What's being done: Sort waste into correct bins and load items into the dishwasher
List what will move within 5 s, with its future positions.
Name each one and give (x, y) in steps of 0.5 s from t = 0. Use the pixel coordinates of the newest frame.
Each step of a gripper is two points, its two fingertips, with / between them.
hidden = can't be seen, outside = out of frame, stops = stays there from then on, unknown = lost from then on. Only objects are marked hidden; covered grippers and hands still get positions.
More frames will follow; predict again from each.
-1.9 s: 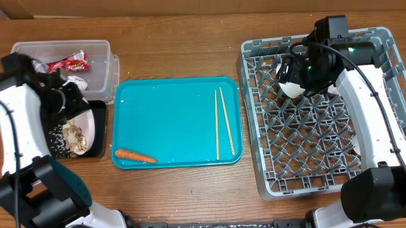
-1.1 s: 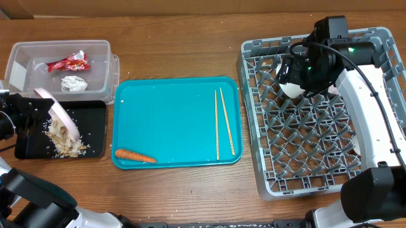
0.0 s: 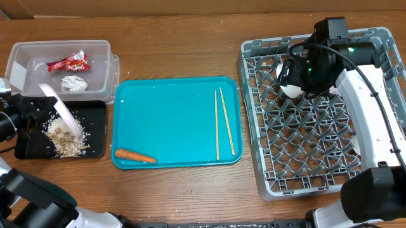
pale pink plate: (61, 111) (113, 115) (165, 118) (206, 120) (206, 119) (206, 119) (206, 119) (206, 119) (204, 116) (246, 71) hidden
wooden chopstick: (216, 125) (219, 125) (222, 125) (225, 125) (225, 125) (225, 125) (225, 125) (225, 124) (223, 122) stops
robot's left gripper: (56, 99)/(56, 99) (94, 98)/(94, 98) (192, 103)/(193, 103) (197, 116)/(204, 118) (100, 89)/(127, 82) (75, 98)/(102, 85) stops
robot's right gripper: (279, 81)/(305, 87) (280, 81)/(306, 87) (280, 81)/(306, 88) (279, 81)/(306, 89) (246, 80)/(272, 81) (214, 108)/(238, 106) (219, 122)/(240, 122) (222, 128)/(238, 128) (230, 122)/(230, 122) (263, 74)/(263, 74) outside

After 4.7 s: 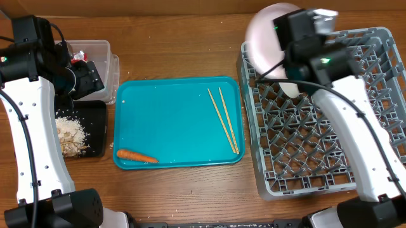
pale pink plate: (275, 42) hidden hidden (387, 67) (386, 69) stops
wooden chopstick: (221, 121) (221, 121) (221, 121) (221, 121) (221, 121) (221, 121) (221, 121) (221, 121) (221, 121) (221, 121) (232, 117)
robot's left gripper: (76, 98)/(102, 85) (76, 98)/(102, 85) (77, 98)/(103, 85) (77, 98)/(103, 85) (77, 99)/(103, 85) (75, 102)/(106, 86) (74, 103)/(106, 85) (75, 104)/(107, 87) stops
robot's right gripper: (319, 53)/(319, 53) outside outside (372, 82)/(399, 93) (347, 53)/(378, 68) (261, 72)/(283, 73) (213, 115)/(233, 107) (211, 131)/(229, 124) (212, 134)/(228, 128) (223, 134)/(224, 134) (247, 116)/(247, 116)

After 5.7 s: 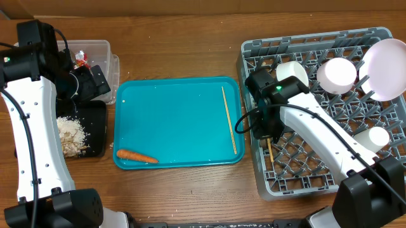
robot's left gripper: (76, 107)/(109, 90) (76, 107)/(109, 90) (76, 106)/(109, 89) (76, 106)/(109, 89) (76, 106)/(109, 89) (76, 106)/(109, 89) (77, 107)/(109, 90) (86, 107)/(119, 92) (123, 145)/(155, 133) (114, 172)/(141, 148) (122, 173)/(146, 149)
robot's right gripper: (267, 134)/(270, 133) (243, 98)/(260, 96) (217, 116)/(234, 112) (222, 129)/(234, 127) (229, 132)/(229, 131) (262, 100)/(262, 100) (269, 131)/(271, 131) (265, 106)/(283, 106) (314, 95)/(348, 110) (310, 100)/(343, 114) (307, 100)/(340, 114)

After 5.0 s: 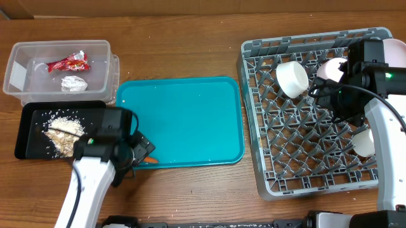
orange carrot: (137, 156) (137, 156) (138, 155) (137, 155) (137, 156) (138, 148) (133, 141) (102, 136) (72, 128) (60, 131) hidden
robot's left gripper: (121, 174)/(145, 150) (129, 171)/(151, 149) (140, 159)/(143, 156) (141, 157)/(143, 154) (137, 161)/(148, 149) (140, 156)/(147, 149) (137, 148)/(139, 146) (110, 139)/(112, 137) (74, 130)/(75, 128) (65, 139)/(69, 134) (47, 135)/(68, 114)

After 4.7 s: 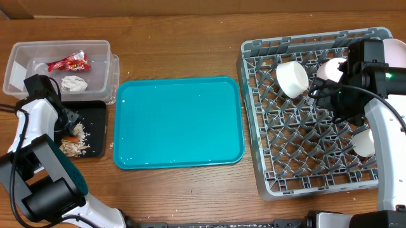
robot's left gripper: (58, 143)/(72, 125) (54, 111)/(80, 90) (109, 127)/(140, 119) (113, 122)/(152, 122) (105, 151)/(144, 150) stops
robot's right gripper: (308, 101)/(341, 114) (299, 86)/(330, 97) (293, 109)/(324, 118) (317, 120)/(355, 127) (322, 136)/(362, 143) (321, 142)/(361, 149) (316, 144)/(354, 146) (301, 125)/(335, 125) (299, 127)/(332, 127) stops

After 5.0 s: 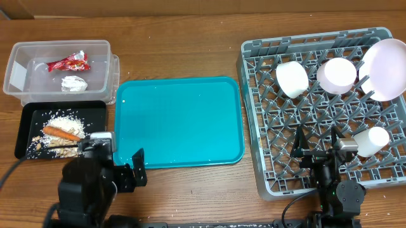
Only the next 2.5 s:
robot's left gripper: (104, 153)/(142, 151) (108, 132)/(142, 131) stops

